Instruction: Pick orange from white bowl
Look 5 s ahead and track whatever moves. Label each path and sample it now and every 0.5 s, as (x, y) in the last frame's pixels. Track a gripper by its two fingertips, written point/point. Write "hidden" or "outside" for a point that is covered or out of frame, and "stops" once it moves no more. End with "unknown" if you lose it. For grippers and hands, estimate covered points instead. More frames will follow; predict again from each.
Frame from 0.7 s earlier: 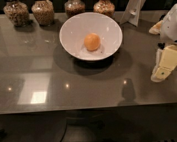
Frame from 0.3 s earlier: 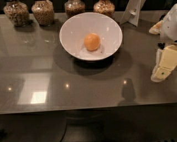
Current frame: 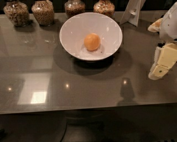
robot gripper: (152, 77)/(149, 29) (135, 64)/(136, 17) (116, 54)/(123, 14) (101, 46)/(112, 14) (94, 44)/(106, 16) (93, 47)/(106, 19) (91, 49)/(104, 22) (90, 49)/(100, 25) (88, 49)/(97, 30) (88, 50)/(95, 32) (89, 51)/(95, 33)

